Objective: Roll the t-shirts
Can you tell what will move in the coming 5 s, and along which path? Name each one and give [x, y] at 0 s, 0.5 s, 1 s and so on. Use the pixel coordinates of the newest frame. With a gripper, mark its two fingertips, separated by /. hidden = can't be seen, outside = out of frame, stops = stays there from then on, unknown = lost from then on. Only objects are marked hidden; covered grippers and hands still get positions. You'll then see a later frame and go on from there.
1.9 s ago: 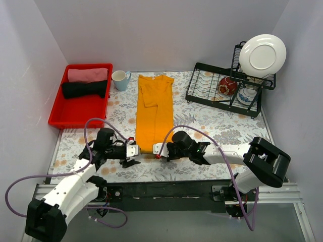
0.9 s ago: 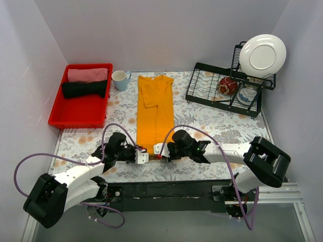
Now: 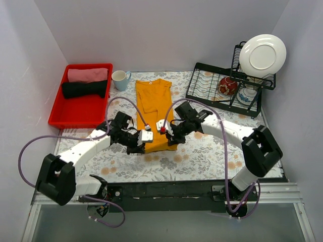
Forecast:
robot's left gripper: [145, 152]/[145, 153] [142, 141]/[142, 142] [141, 135]/[141, 136] [136, 130]/[137, 134] [146, 134]/[145, 144] [146, 141]/[145, 148] [148, 143]/[148, 144] [147, 140]/[148, 140] [141, 142]/[143, 150] [143, 137]/[145, 150] [144, 139]/[144, 144]
robot's right gripper: [168, 144]/[168, 144] [167, 138]/[167, 138] [166, 134]/[166, 134] [169, 132]/[168, 127] [177, 121]/[180, 109] [177, 128]/[182, 115] [175, 152]/[174, 135] [169, 150]/[167, 133] [161, 133]/[161, 132] [161, 136]/[161, 134] [161, 137]/[161, 135]

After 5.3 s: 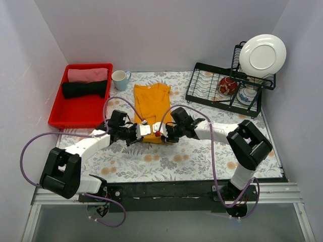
robot's left gripper: [142, 139]/[143, 141] [141, 144]/[141, 145] [142, 138]/[142, 139] [137, 133]/[139, 135] [148, 137]/[148, 149] [146, 137]/[146, 146] [147, 136]/[147, 140] [147, 135]/[147, 138] [145, 135]/[146, 137] [141, 131]/[142, 139] [145, 131]/[147, 143]
robot's right gripper: [163, 141]/[163, 138] [168, 140]/[168, 138] [170, 136]/[170, 136] [169, 136]/[169, 135] [169, 135]/[169, 135] [169, 136]/[169, 135] [183, 133]/[185, 119] [171, 141]/[170, 124] [166, 137]/[165, 128] [163, 132]/[163, 131] [163, 133]/[163, 132]

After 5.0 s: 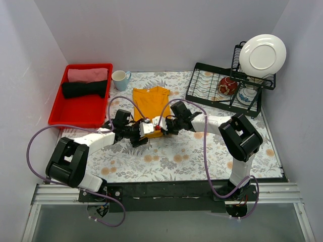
orange t-shirt: [151, 112] [153, 116] [156, 121] [157, 124] [158, 124] [158, 124] [158, 123] [155, 123] [153, 123] [152, 124] [149, 124]
robot's left gripper: [145, 131]/[147, 143] [146, 134]/[146, 136] [147, 140]/[147, 141] [148, 138]/[149, 139] [140, 122]/[142, 131] [150, 139]/[149, 149] [151, 143]/[150, 152] [151, 144]/[151, 146] [149, 140]/[149, 141] [149, 140]/[149, 141] [144, 136]/[146, 143]
robot's right gripper: [163, 133]/[163, 132] [165, 136]/[165, 135] [169, 141]/[169, 141] [170, 141]/[170, 141] [172, 142]/[172, 142] [172, 142]/[172, 142] [171, 141]/[171, 141] [180, 124]/[181, 115] [174, 142]/[172, 127] [168, 142]/[164, 129] [162, 133]/[162, 131]

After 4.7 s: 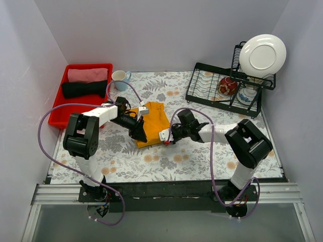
orange t-shirt: [151, 125] [148, 123] [153, 124] [157, 130] [157, 134] [157, 133] [157, 132] [158, 131] [157, 132] [154, 133] [150, 133]
robot's left gripper: [147, 139]/[147, 141] [146, 133]/[148, 143] [147, 140]/[147, 142] [149, 145]/[149, 146] [148, 144]/[148, 145] [137, 132]/[139, 139] [147, 141]/[148, 153] [149, 143]/[149, 149] [150, 142]/[150, 145] [148, 142]/[148, 144] [145, 142]/[145, 147]
robot's right gripper: [164, 136]/[164, 134] [162, 133]/[162, 131] [164, 135]/[163, 133] [172, 143]/[171, 141] [169, 143]/[169, 141] [166, 141]/[166, 140] [166, 141]/[166, 141] [168, 140]/[168, 137] [181, 137]/[181, 120] [168, 145]/[165, 129] [161, 137]/[161, 136]

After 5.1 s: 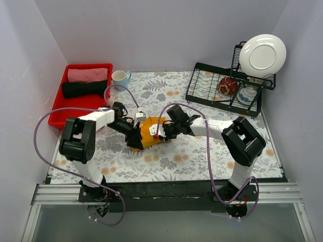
orange t-shirt: [148, 133] [151, 134] [156, 142] [157, 145] [157, 144] [157, 144] [157, 144] [157, 148] [155, 150] stops
robot's left gripper: [144, 143]/[144, 149] [144, 143]/[144, 145] [147, 150]/[147, 151] [145, 149]/[146, 151] [138, 139]/[141, 142] [149, 145]/[148, 158] [148, 147]/[147, 154] [148, 155]/[148, 158] [146, 154]/[146, 156] [145, 153]/[145, 154] [141, 141]/[142, 147]
robot's right gripper: [161, 137]/[160, 136] [162, 140]/[161, 138] [170, 149]/[169, 147] [168, 148]/[167, 147] [168, 149]/[167, 148] [167, 148]/[167, 148] [167, 148]/[167, 148] [183, 133]/[183, 121] [176, 157]/[172, 142] [168, 154]/[165, 145] [168, 147]/[167, 145]

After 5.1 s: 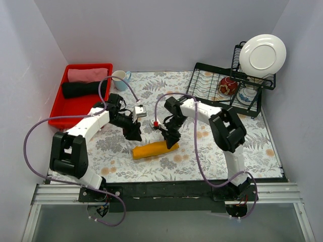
orange t-shirt: [155, 149] [155, 152] [154, 153] [154, 152] [155, 151] [156, 148] [158, 145] [140, 125] [102, 98] [77, 94] [85, 102]
robot's left gripper: [141, 134]/[142, 140] [154, 146]/[152, 157] [157, 147]/[155, 158] [159, 148]/[157, 158] [158, 150]/[156, 161] [160, 146]/[159, 154] [163, 143]/[162, 151] [145, 130]/[147, 137] [101, 84]/[104, 90] [81, 90]/[82, 96] [89, 99]/[89, 105]
robot's right gripper: [168, 148]/[166, 146] [166, 154]/[166, 153] [166, 155]/[166, 155] [166, 153]/[167, 154] [166, 153]/[167, 153] [167, 151]/[167, 151] [182, 145]/[183, 145] [193, 139]/[195, 130] [193, 136]/[197, 126] [196, 143]/[200, 134] [200, 144]/[204, 134]

